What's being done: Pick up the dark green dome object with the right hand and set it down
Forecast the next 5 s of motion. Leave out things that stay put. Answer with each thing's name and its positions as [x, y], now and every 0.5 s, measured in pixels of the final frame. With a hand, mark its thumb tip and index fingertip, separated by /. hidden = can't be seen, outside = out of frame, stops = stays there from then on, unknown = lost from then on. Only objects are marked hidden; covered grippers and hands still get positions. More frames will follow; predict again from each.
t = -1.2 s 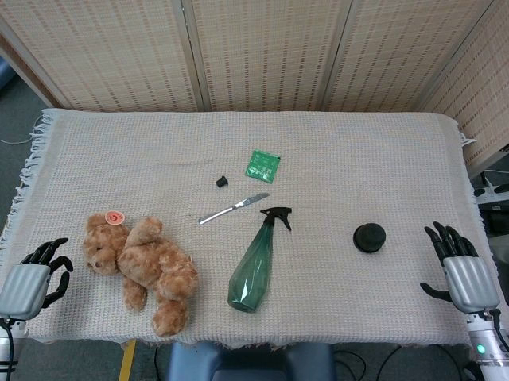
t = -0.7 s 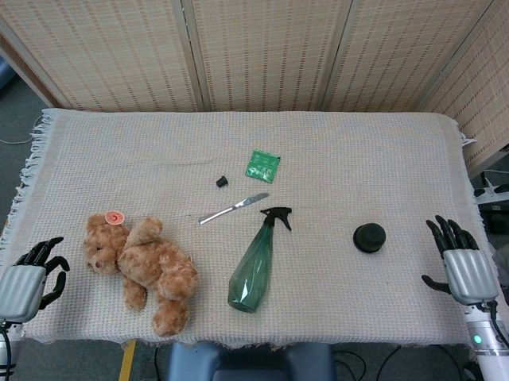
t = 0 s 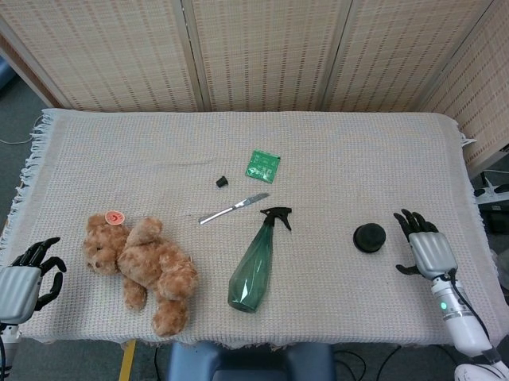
dark green dome cover: [370, 237] [370, 237] [370, 237] [370, 237] [372, 237] [370, 229] [374, 228] [408, 233] [373, 229] [372, 241] [364, 244]
black round dice tray: [369, 238] [369, 238] [369, 238] [369, 238] [371, 237] [369, 230] [373, 228] [408, 233] [372, 229] [371, 241] [363, 244]
right robot hand: [396, 267]/[394, 214] [382, 260]/[379, 211] [368, 256]/[363, 211] [362, 255]/[358, 219] [364, 253]/[362, 222] [360, 246]/[358, 214] [364, 244]/[361, 212] [400, 249]/[397, 216] [361, 244]/[360, 212] [362, 257]/[360, 226] [357, 260]/[352, 231]

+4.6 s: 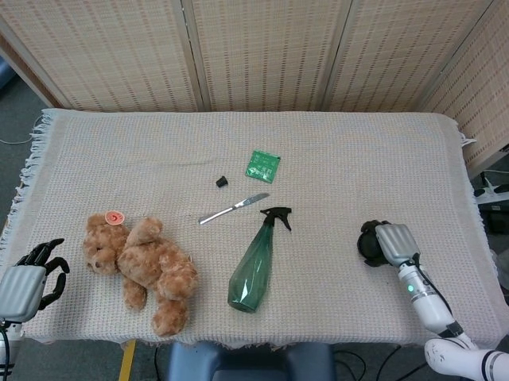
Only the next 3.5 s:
dark green dome cover: [374, 244] [362, 244] [363, 241] [363, 238] [364, 238] [365, 235] [373, 246] [387, 265]
black round dice tray: [373, 244] [361, 244] [362, 240] stops
right robot hand: [365, 261]/[362, 230] [355, 260]/[350, 232] [358, 257]/[352, 219] [361, 254]/[353, 211] [363, 254]/[355, 218] [364, 252]/[357, 221] [372, 261]/[365, 231] [384, 279]/[378, 250]

